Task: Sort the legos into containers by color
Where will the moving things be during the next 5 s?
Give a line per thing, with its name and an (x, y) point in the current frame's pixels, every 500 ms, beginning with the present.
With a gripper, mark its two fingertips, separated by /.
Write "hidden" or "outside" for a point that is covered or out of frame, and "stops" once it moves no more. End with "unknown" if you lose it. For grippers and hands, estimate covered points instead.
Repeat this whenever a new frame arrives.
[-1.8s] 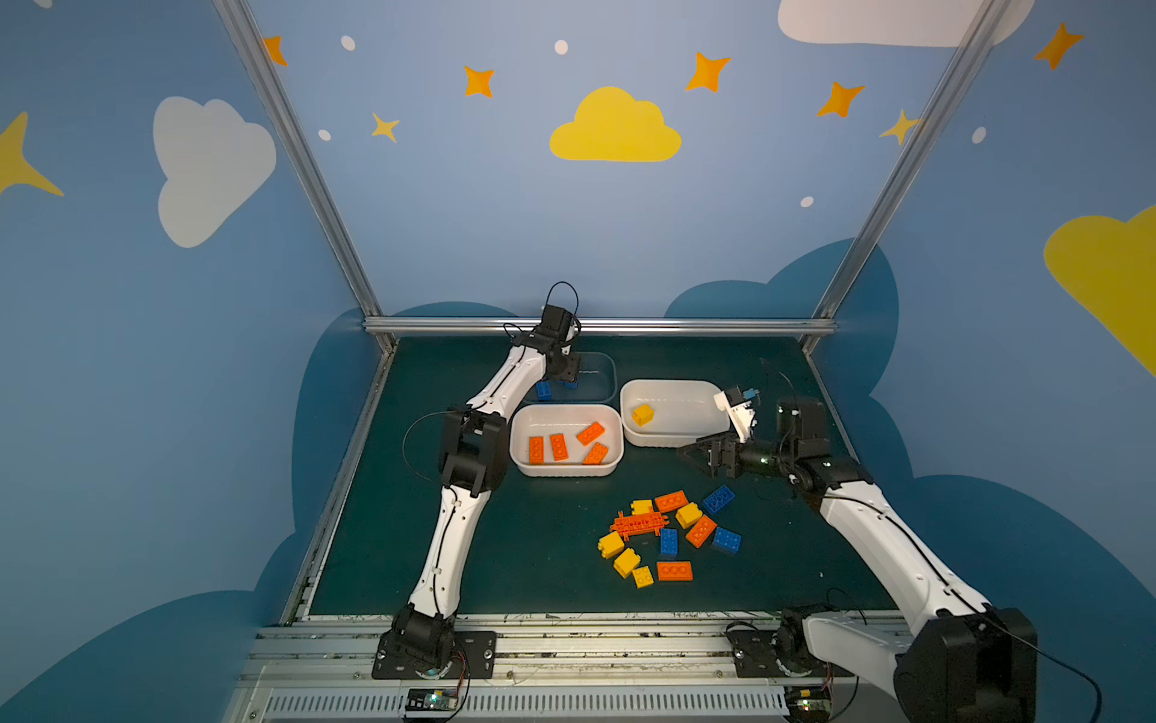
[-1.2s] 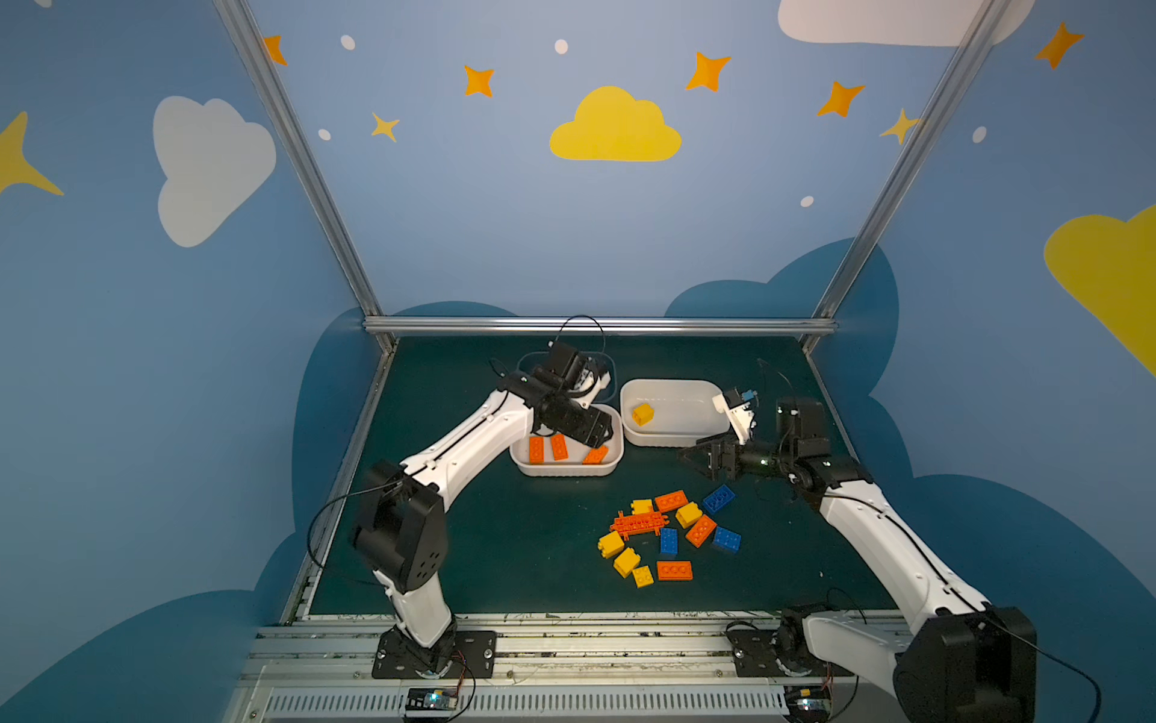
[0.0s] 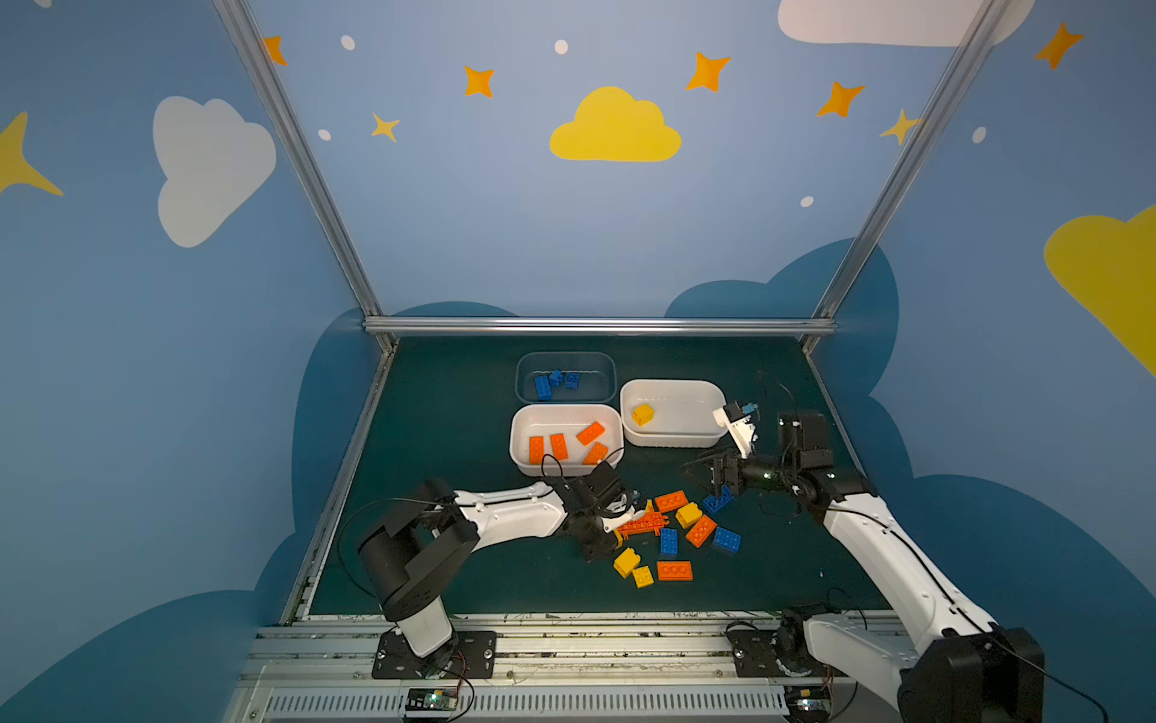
yellow brick: (627, 562) (627, 562) (627, 562) (627, 562) (627, 562) (627, 562) (627, 562) (628, 531) (629, 492) (630, 454) hidden
left gripper: (594, 559)/(612, 548) (609, 533)/(625, 524) (635, 452)/(649, 436) (648, 415)/(664, 398) (653, 414)/(672, 401) (615, 473)/(635, 462) (617, 556)/(636, 541) (620, 544)/(638, 527) (621, 507)/(637, 490) (621, 470)/(636, 454) (652, 427)/(666, 415)

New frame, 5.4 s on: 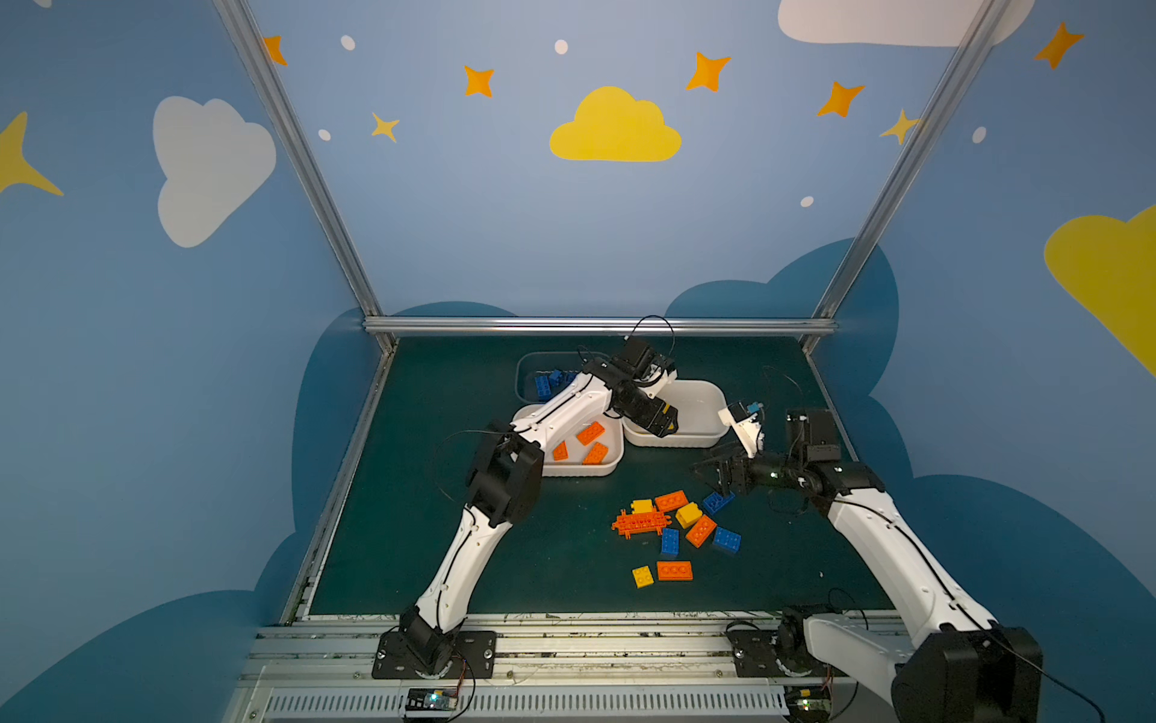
long orange chassis piece: (641, 522) (641, 522) (641, 522) (641, 522) (642, 527) (644, 533) (625, 491) (588, 443) (577, 447) stops
orange rectangular brick: (674, 571) (674, 571) (674, 571) (674, 571) (675, 579) (677, 590) stops
blue rectangular brick: (668, 542) (668, 542) (668, 542) (668, 542) (675, 552) (684, 564) stops
left gripper: (659, 437)/(677, 427) (606, 455)/(619, 442) (570, 462)/(577, 452) (555, 459)/(561, 451) (553, 458)/(559, 451) (554, 459)/(560, 452) (544, 449)/(548, 441) (530, 437)/(533, 430) (520, 436)/(525, 428) stops
right gripper: (690, 465)/(694, 474) (669, 493)/(678, 505) (654, 514)/(660, 528) (649, 517)/(652, 536) (650, 521)/(652, 541) (653, 527)/(655, 546) (638, 486)/(637, 503) (596, 440)/(594, 455) (580, 440)/(579, 457) (601, 457)/(603, 474) (625, 491)/(643, 502)

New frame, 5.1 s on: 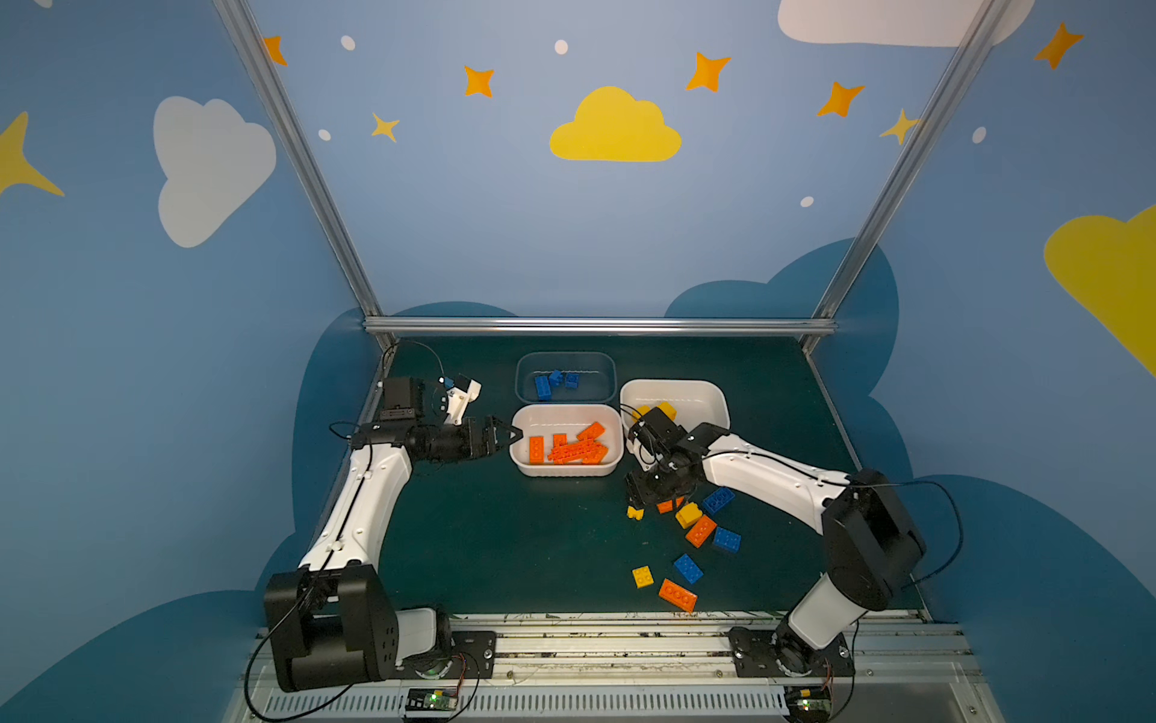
small yellow brick: (636, 508) (636, 508) (639, 508) (661, 461) (685, 407) (687, 417) hidden (688, 419) stops
right gripper: (629, 495)/(648, 506) (627, 502)/(648, 509) (629, 504)/(648, 508) (652, 457)/(670, 461) (677, 403)/(695, 407) (677, 406)/(701, 410) (657, 457)/(679, 465) (637, 539)/(658, 549) (630, 576)/(655, 582) (636, 574)/(654, 576) (650, 503)/(667, 506)

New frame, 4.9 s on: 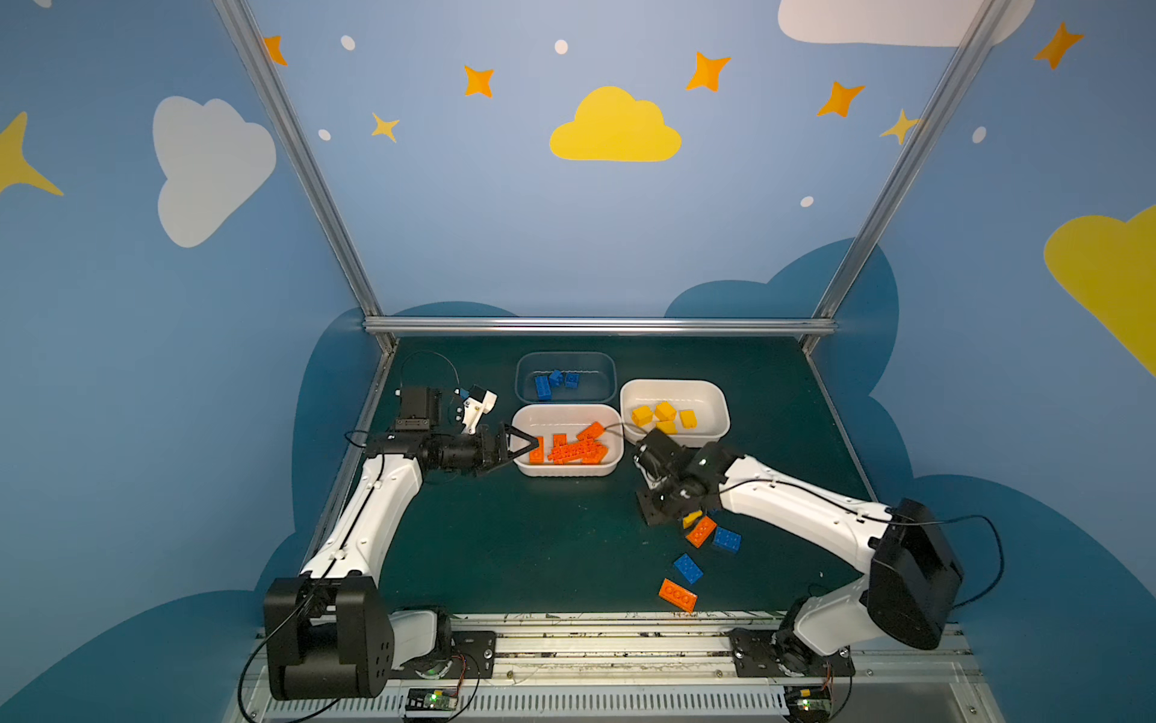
orange rectangular brick: hidden (672, 501) (672, 501) (672, 501) (672, 501) (654, 473) (635, 444) (615, 414) (600, 428) stops
right gripper: (645, 519)/(661, 522) (672, 440)/(688, 442) (679, 408)/(700, 410) (669, 460)/(686, 472) (677, 492)/(683, 511) (660, 467)/(663, 486) (641, 439)/(642, 456) (623, 410)/(621, 427) (598, 419)/(597, 435) (619, 423)/(622, 441) (683, 489)/(687, 509)

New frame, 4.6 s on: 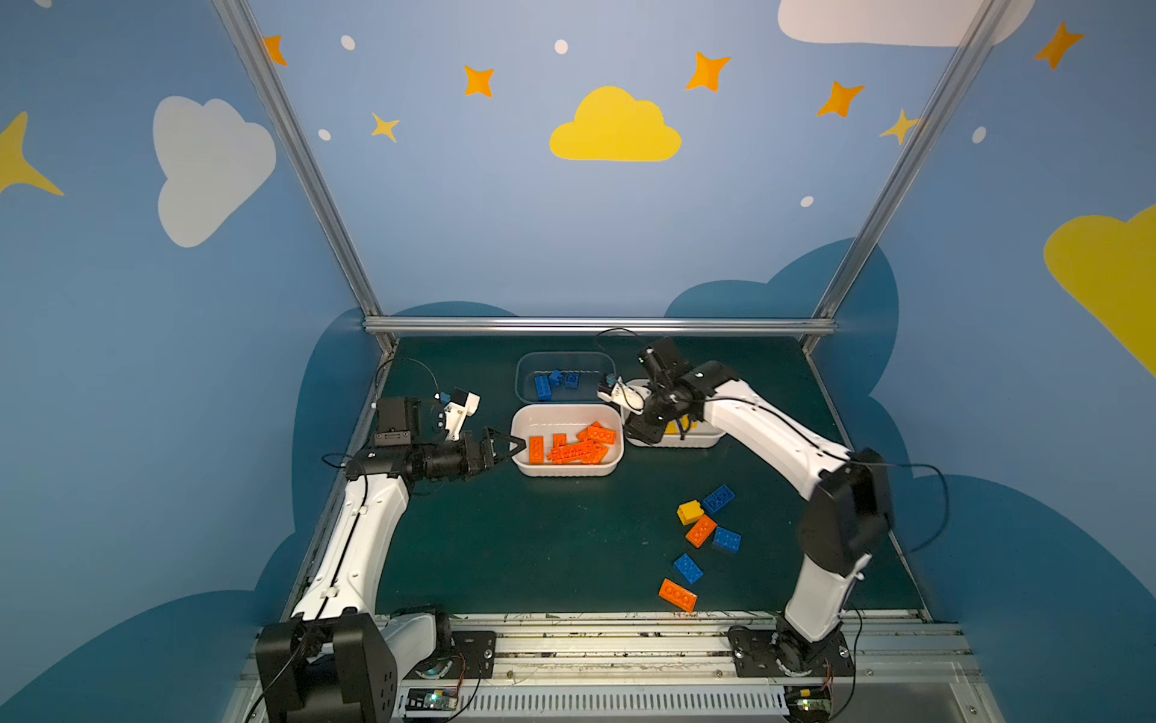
chunky yellow brick: (690, 513) (690, 513) hidden hidden hidden hidden (697, 403) stops
right gripper: (629, 423)/(632, 441) (689, 497)/(691, 517) (690, 496)/(691, 514) (690, 457)/(693, 474) (690, 417)/(696, 434) (689, 400)/(697, 416) (692, 411)/(703, 428) (695, 501)/(704, 519) (690, 571)/(694, 591) (684, 583)/(682, 603) (683, 580)/(681, 598)

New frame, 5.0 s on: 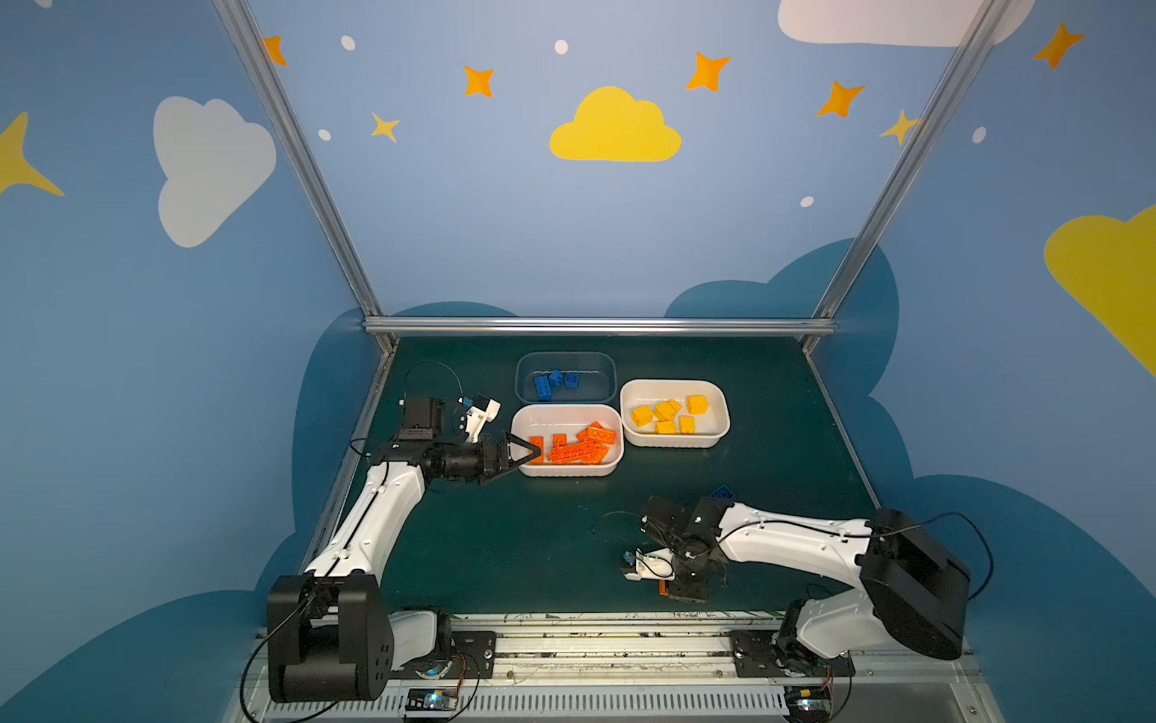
orange rectangular brick: (676, 589) (641, 498) (602, 449) (562, 428) stops
right gripper: (683, 580)/(681, 598) (649, 492)/(647, 510) (612, 444)/(610, 461) (573, 423)/(571, 437) (598, 427)/(596, 445) (699, 488)/(704, 506) (713, 527)/(719, 547) (705, 523)/(712, 542) (705, 524)/(710, 542) (699, 522)/(701, 540) (697, 517)/(697, 535)

